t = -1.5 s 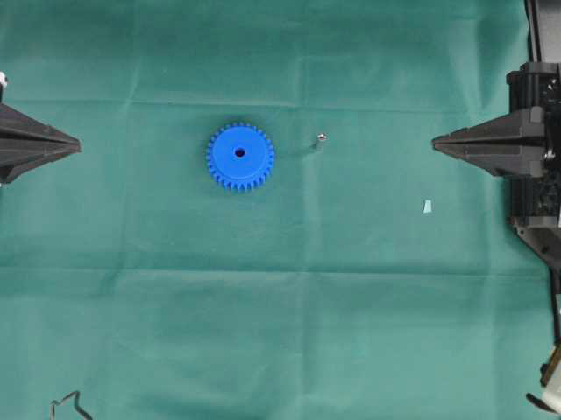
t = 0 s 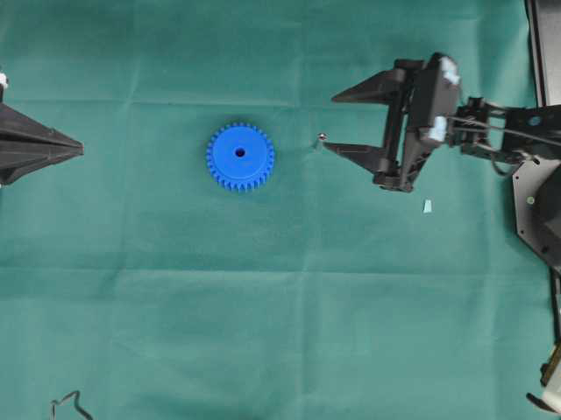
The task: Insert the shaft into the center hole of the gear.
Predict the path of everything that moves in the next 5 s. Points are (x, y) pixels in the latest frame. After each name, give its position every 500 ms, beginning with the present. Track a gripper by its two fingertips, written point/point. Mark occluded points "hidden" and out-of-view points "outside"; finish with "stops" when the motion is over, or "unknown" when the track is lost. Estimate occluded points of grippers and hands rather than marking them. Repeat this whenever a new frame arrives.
small metal shaft: (320, 141) (320, 141) (319, 139) (319, 136) (316, 129) (286, 135) (255, 141) (240, 146) stops
robot's right gripper: (324, 145)/(336, 94) (313, 154)/(327, 109) (313, 145)/(322, 120) (316, 139)/(319, 130) (319, 132)/(322, 123) (285, 139)/(287, 129) (240, 147)/(242, 137) (237, 153)/(239, 143) (234, 150)/(236, 140) (227, 147)/(229, 137) (227, 151)/(229, 141)

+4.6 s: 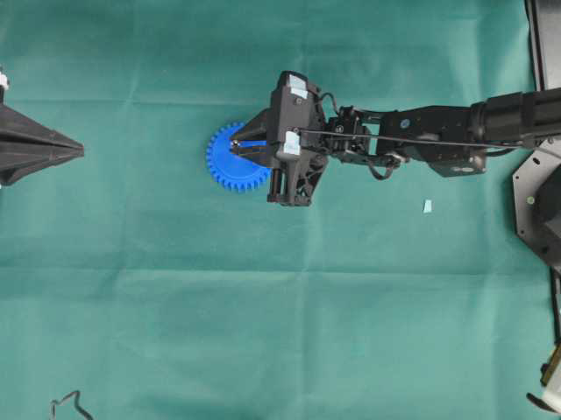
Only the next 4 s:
robot's right gripper: (226, 149)/(228, 139) (226, 151)/(228, 141) (223, 144)/(226, 134) (227, 151)/(229, 141) (234, 149)/(236, 139) (233, 151)/(235, 141) (233, 157)/(235, 148) (231, 159)/(235, 144) (225, 168)/(237, 116)

